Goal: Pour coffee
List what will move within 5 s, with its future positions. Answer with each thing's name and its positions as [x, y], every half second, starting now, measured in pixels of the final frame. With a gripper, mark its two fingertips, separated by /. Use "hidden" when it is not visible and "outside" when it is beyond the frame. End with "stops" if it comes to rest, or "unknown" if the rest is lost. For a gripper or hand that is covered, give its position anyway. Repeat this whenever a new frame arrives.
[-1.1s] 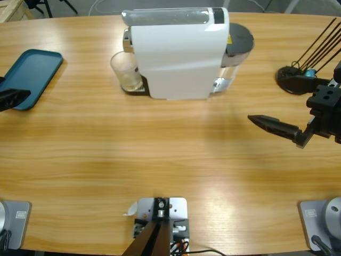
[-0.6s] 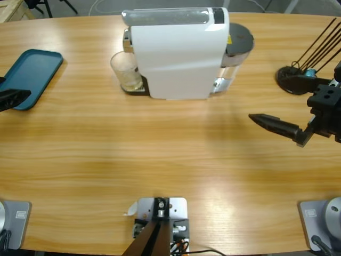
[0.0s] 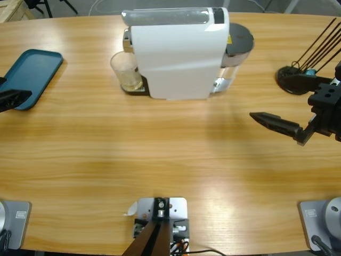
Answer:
clear glass cup: [127, 71] [127, 71] [127, 71] [127, 71] [127, 71] [127, 71] [124, 70] [67, 64] [13, 71] [15, 75] [18, 73]
robot's left gripper: outside/[14, 99] outside/[15, 99] [18, 56]/[41, 75] [83, 46]/[104, 68] [103, 54]/[122, 74] [112, 57]/[129, 75] [123, 61]/[127, 65] [73, 57]/[80, 60] outside/[0, 70] outside/[25, 65] outside
robot's right gripper: [264, 117]/[295, 83] [264, 117]/[295, 83] [264, 117]/[295, 83] [265, 116]/[296, 82] [266, 116]/[298, 84] [267, 116]/[298, 84] [267, 116]/[299, 84] [267, 115]/[299, 83] [268, 115]/[300, 83] [269, 114]/[301, 82] [270, 113]/[303, 81]

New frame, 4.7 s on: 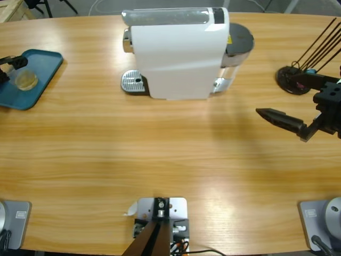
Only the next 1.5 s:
robot's left gripper: outside/[23, 63] outside [28, 82]/[47, 103] [23, 93]/[38, 116]
robot's right gripper: [270, 113]/[303, 81] [270, 113]/[303, 81] [267, 118]/[299, 87] [267, 118]/[299, 88]

